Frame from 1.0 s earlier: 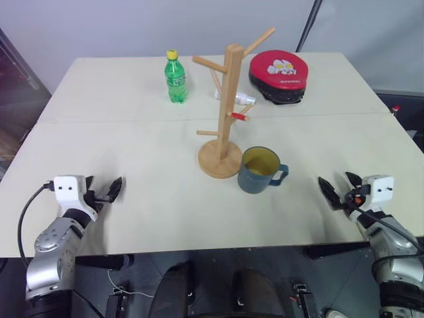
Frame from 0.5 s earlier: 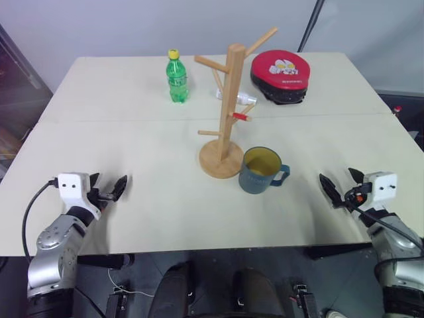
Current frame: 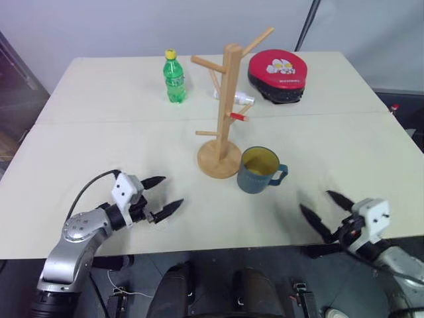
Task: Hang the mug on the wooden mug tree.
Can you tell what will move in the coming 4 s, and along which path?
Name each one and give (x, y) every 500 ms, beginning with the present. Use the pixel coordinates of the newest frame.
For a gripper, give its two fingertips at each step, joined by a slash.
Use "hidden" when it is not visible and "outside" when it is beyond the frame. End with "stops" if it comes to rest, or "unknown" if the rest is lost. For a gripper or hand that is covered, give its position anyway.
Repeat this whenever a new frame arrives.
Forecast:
blue mug with yellow interior: (262, 170) (262, 170) (262, 170) (262, 171) (263, 172) (249, 150) (240, 141) stops
left gripper: (166, 178)/(184, 199) (194, 184)/(207, 216) (201, 187)/(213, 221) (200, 186)/(213, 220) (198, 186)/(212, 218) (196, 173)/(213, 204) (189, 153)/(208, 182) (188, 140)/(208, 170) (189, 133)/(210, 163)
right gripper: (299, 204)/(327, 191) (279, 190)/(307, 178) (277, 182)/(304, 171) (274, 176)/(297, 167) (277, 167)/(283, 164) (267, 133)/(270, 127) (255, 121)/(257, 115) (252, 118)/(264, 106) (252, 117)/(282, 93)

